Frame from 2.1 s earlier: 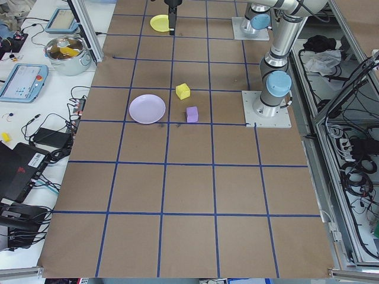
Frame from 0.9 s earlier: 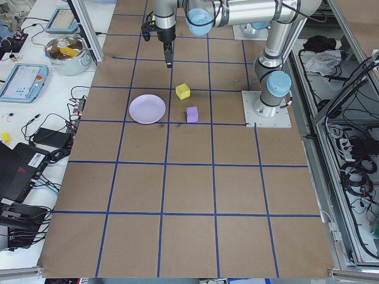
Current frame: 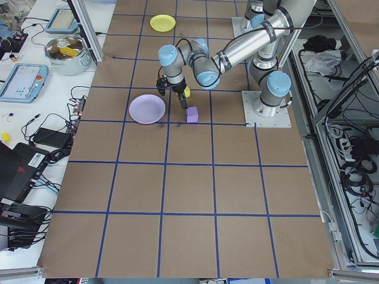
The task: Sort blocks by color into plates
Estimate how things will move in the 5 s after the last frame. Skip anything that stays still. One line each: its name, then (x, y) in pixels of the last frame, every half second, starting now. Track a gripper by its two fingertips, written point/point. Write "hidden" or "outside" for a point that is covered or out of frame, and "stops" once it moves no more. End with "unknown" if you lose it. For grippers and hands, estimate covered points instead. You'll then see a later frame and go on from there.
purple block: (192, 115) (192, 115) (192, 115) (192, 115) (191, 115) (186, 111) (177, 109) (165, 109) (153, 108) (149, 108) (149, 109)
right gripper: (185, 109)/(185, 101) (187, 113)/(187, 105) (190, 117)/(190, 109) (191, 117)/(191, 110) (192, 118)/(191, 110) (185, 114)/(185, 107) (177, 112)/(177, 105) (164, 112)/(164, 104) (151, 111)/(152, 104) (145, 107)/(146, 100) (146, 101)/(148, 93)

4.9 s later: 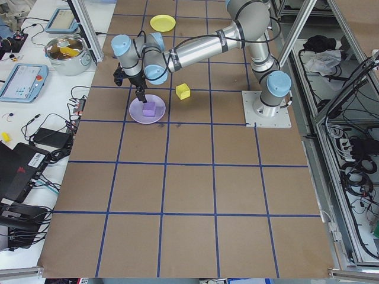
yellow block: (183, 91) (183, 91) (183, 91) (183, 91) (183, 91) (183, 91) (184, 88) (186, 78) (188, 68) (187, 57) (187, 46)
right gripper: (143, 102)/(144, 95) (163, 93)/(162, 86) (179, 88)/(175, 81) (183, 93)/(179, 85) (183, 94)/(179, 86) (184, 95)/(180, 88) (186, 93)/(182, 85) (187, 82)/(183, 75) (188, 72)/(185, 65) (187, 61)/(186, 54) (186, 49)/(186, 43)

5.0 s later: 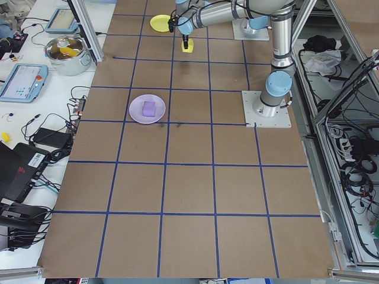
right gripper: (186, 49)/(186, 42) (187, 48)/(186, 41) (183, 49)/(182, 43) (174, 53)/(174, 47) (169, 49)/(169, 43) (169, 26)/(169, 22) (170, 25)/(170, 21) (171, 27)/(171, 23) (172, 29)/(172, 26) stops

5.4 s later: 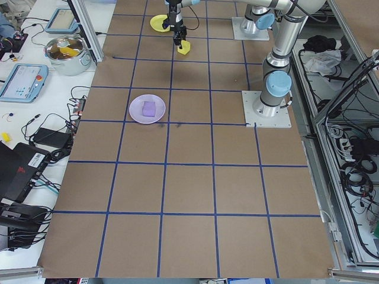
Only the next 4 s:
yellow block: (184, 47) (175, 37) (166, 27) (163, 17) (161, 15) (159, 18) (158, 21) stops
left gripper: (181, 49)/(185, 42) (172, 38)/(176, 32) (164, 27)/(168, 22) (161, 17)/(165, 12) outside outside outside outside outside

